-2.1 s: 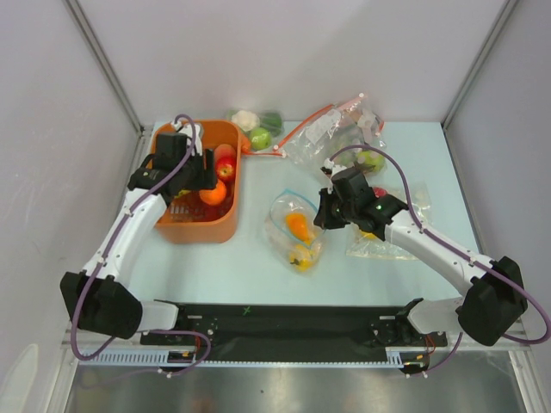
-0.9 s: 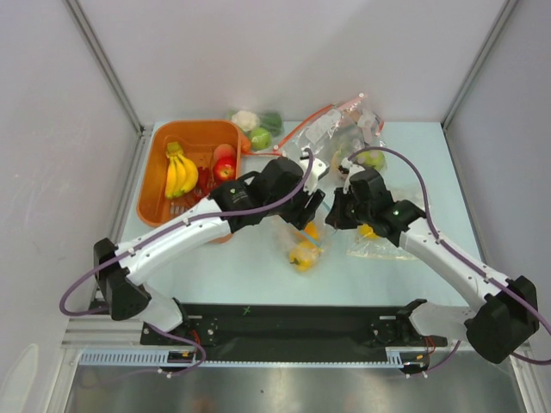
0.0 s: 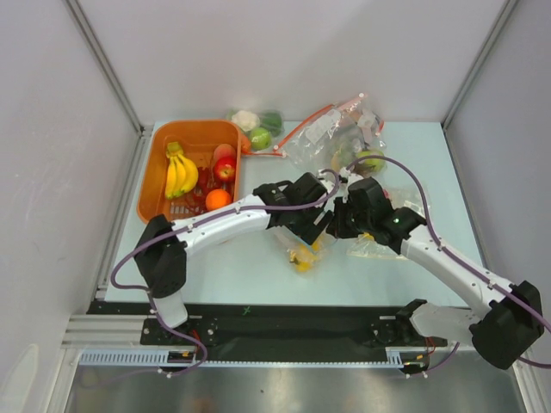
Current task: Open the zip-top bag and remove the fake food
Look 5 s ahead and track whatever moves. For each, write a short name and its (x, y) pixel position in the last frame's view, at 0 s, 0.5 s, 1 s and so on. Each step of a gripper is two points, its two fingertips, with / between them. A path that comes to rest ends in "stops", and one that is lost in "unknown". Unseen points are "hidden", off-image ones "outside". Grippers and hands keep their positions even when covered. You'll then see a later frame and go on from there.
clear zip-top bag with blue seal: (303, 237) (306, 238) (307, 232) (313, 231) (319, 231) (322, 231) stops
orange-yellow fake mango: (312, 240) (314, 239) (315, 241) (319, 238) (324, 234) (325, 236) (327, 236) (329, 234) (331, 232) (329, 234) (325, 230)
yellow fake bell pepper: (303, 257) (303, 256) (304, 250) (306, 246) (309, 243) (310, 244) (313, 244) stops
robot's left gripper: (293, 221)/(314, 237) (291, 230)/(310, 241) (295, 221)/(317, 230) (305, 214)/(328, 222) (315, 212)/(337, 221) (311, 215)/(334, 227) (314, 212)/(337, 224) (317, 208)/(340, 219) (320, 207)/(341, 219) (326, 214)/(338, 222) (318, 214)/(330, 221)
robot's right gripper: (327, 230)/(327, 230) (329, 227)/(329, 227) (326, 225)/(326, 225) (335, 222)/(335, 222) (347, 233)/(347, 233) (353, 229)/(353, 229) (357, 222)/(357, 222) stops

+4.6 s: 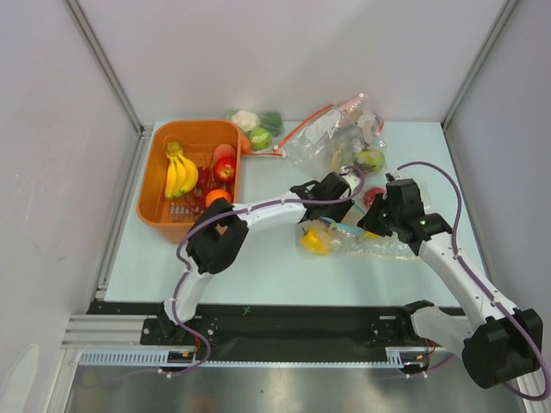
clear zip-top bag with blue seal: (328, 231) (324, 231) (320, 231) (320, 231) (319, 233) (313, 237) (308, 242) stops
orange-yellow fake mango: (328, 234) (324, 229) (321, 226) (321, 226) (319, 225) (313, 230) (311, 238) (307, 241) (305, 244) (307, 244) (309, 244)
yellow fake bell pepper: (315, 241) (315, 245) (315, 250) (317, 251) (317, 251) (309, 254) (305, 259) (300, 263) stops
robot's left gripper: (326, 215)/(337, 223) (317, 208)/(330, 216) (311, 221)/(322, 228) (311, 222)/(321, 229) (308, 219)/(316, 226) (299, 227)/(308, 236) (302, 232)/(310, 242) (298, 233)/(305, 243) (298, 233)/(304, 244) (303, 232)/(305, 235) (303, 225)/(312, 241)
robot's right gripper: (360, 223)/(360, 223) (356, 225)/(356, 225) (356, 217)/(356, 217) (353, 213)/(353, 213) (350, 210)/(350, 210) (336, 218)/(348, 220) (325, 219)/(340, 218) (307, 228)/(319, 225) (322, 226)/(322, 226) (325, 221)/(325, 221) (328, 227)/(328, 227)

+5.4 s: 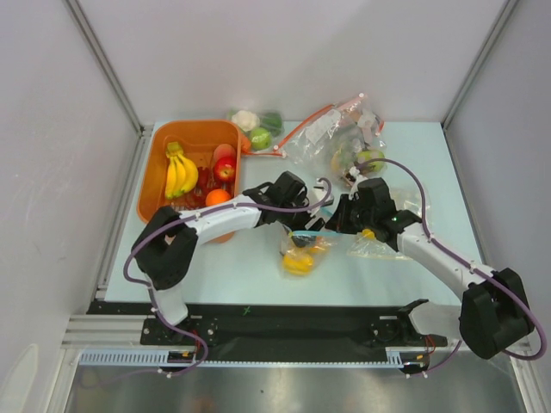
clear zip-top bag with blue seal: (306, 244) (309, 246) (312, 247) (315, 245) (316, 244) (315, 243) (314, 240) (317, 237) stops
orange-yellow fake mango: (313, 246) (316, 245) (317, 245) (324, 236) (331, 224) (337, 208) (340, 196) (345, 187) (335, 165) (258, 134) (201, 145)
yellow fake bell pepper: (298, 262) (299, 263) (301, 265) (306, 264) (309, 263) (308, 261) (304, 259) (309, 260) (315, 262) stops
robot's left gripper: (303, 227)/(314, 245) (307, 235)/(316, 253) (309, 239)/(315, 252) (311, 237)/(319, 249) (321, 218)/(330, 230) (324, 210)/(333, 221) (326, 200)/(336, 208) (335, 184)/(346, 192) (336, 184)/(348, 192) (227, 110)/(245, 110) (201, 170)/(218, 167)
robot's right gripper: (326, 225)/(326, 225) (330, 226)/(330, 226) (335, 227)/(335, 227) (342, 227)/(342, 227) (343, 227)/(343, 227) (343, 228)/(343, 228) (342, 226)/(342, 226) (342, 227)/(342, 227) (342, 223)/(342, 223) (342, 227)/(342, 227) (340, 229)/(340, 229)

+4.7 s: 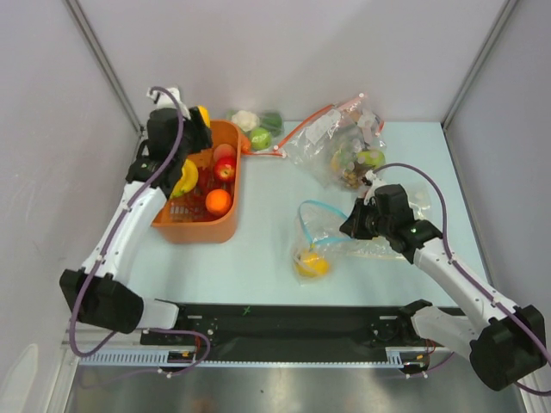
clear zip-top bag with blue seal: (319, 240) (319, 241) (321, 237) (326, 226) (328, 226) (329, 229) (328, 229) stops
orange-yellow fake mango: (201, 120) (201, 167) hidden hidden (206, 178) stops
yellow fake bell pepper: (312, 264) (312, 264) (314, 260) (321, 247) (323, 245) (323, 248) (323, 250) (324, 252) (327, 254) (330, 253) (330, 246)
robot's left gripper: (191, 135)/(209, 131) (196, 174)/(224, 169) (201, 153)/(232, 151) (330, 140)/(358, 161) (334, 203)/(347, 219) (331, 210)/(342, 222) (333, 210)/(344, 217) (327, 206)/(339, 215) (317, 234)/(328, 248) stops
robot's right gripper: (341, 228)/(341, 228) (341, 229)/(341, 229) (341, 229)/(341, 229) (347, 208)/(347, 208) (348, 208)/(348, 208) (349, 214)/(349, 214) (349, 216)/(349, 216) (349, 216)/(349, 216) (348, 217)/(348, 217) (347, 218)/(347, 218) (347, 208)/(347, 208)

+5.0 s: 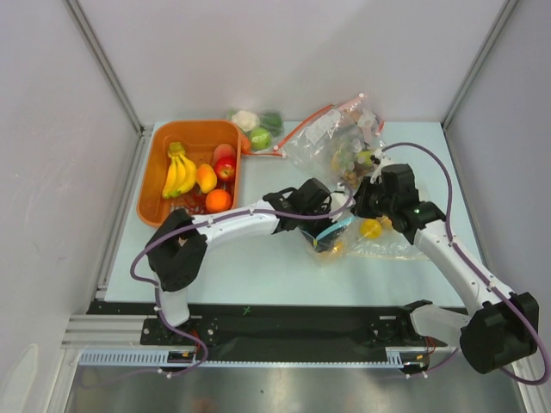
yellow fake bell pepper: (330, 246) (335, 239) (334, 243) (339, 244) stops
robot's left gripper: (320, 232)/(331, 249) (319, 225)/(331, 242) (325, 223)/(337, 240) (325, 233)/(336, 250) (328, 237)/(336, 248) (330, 235)/(336, 243) (329, 229)/(329, 229) (326, 231)/(332, 238) (322, 246)/(327, 254) (325, 247)/(328, 252) (326, 250)/(326, 250)

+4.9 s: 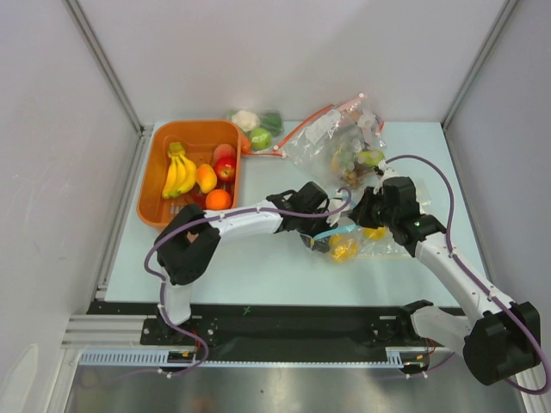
yellow fake bell pepper: (343, 247) (334, 234) (330, 225) (327, 220) (328, 216) (324, 209) (287, 176) (231, 147) (204, 148) (201, 154) (201, 154)
robot's left gripper: (326, 251)/(326, 251) (322, 235)/(322, 235) (318, 226)/(318, 226) (319, 220)/(319, 220) (316, 217)/(316, 217) (312, 213)/(312, 213) (285, 182)/(285, 182) (202, 145)/(202, 145) (198, 154)/(198, 154) (181, 152)/(208, 147) (174, 147)/(203, 142)
robot's right gripper: (350, 214)/(350, 214) (350, 214)/(350, 214) (349, 215)/(349, 215) (338, 211)/(338, 211) (348, 212)/(348, 212) (350, 212)/(350, 212) (347, 212)/(347, 212) (347, 213)/(347, 213) (351, 210)/(351, 210) (351, 210)/(351, 210) (336, 209)/(357, 209)

